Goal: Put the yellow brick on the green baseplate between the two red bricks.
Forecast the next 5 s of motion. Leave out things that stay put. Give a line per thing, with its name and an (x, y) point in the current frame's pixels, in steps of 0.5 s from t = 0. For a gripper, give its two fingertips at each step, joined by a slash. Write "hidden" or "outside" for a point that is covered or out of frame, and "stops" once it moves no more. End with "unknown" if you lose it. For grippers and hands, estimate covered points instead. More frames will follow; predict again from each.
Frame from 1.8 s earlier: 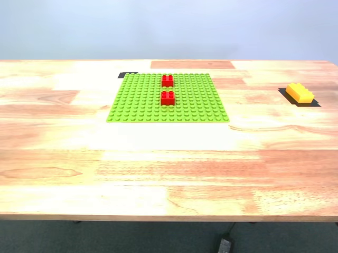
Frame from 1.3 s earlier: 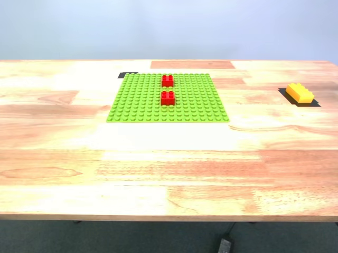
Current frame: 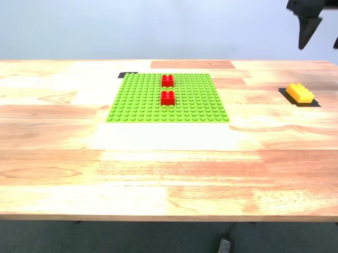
yellow brick: (300, 93) (300, 93) (300, 93) (301, 88) (286, 54) (231, 23) (179, 46) (171, 77) (170, 87) stops
black robot gripper: (301, 50)/(335, 49) (292, 81)/(320, 79) (288, 93)/(313, 91) (290, 89)/(307, 84) (276, 57)/(292, 51) (225, 29)/(235, 23) (176, 54)/(180, 47) (169, 85)/(171, 77) (168, 93)/(170, 85) (167, 93)/(169, 85) (165, 87)/(168, 80)

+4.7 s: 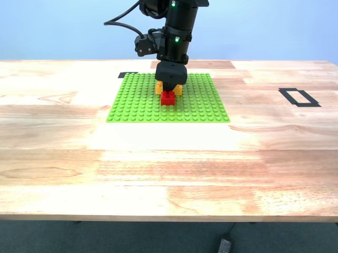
black robot gripper: (166, 93)/(169, 85) (164, 82)/(167, 76) (167, 82)/(169, 80) (168, 85)/(170, 82) (167, 86)/(169, 84) (166, 56)/(168, 54) outside outside outside outside outside

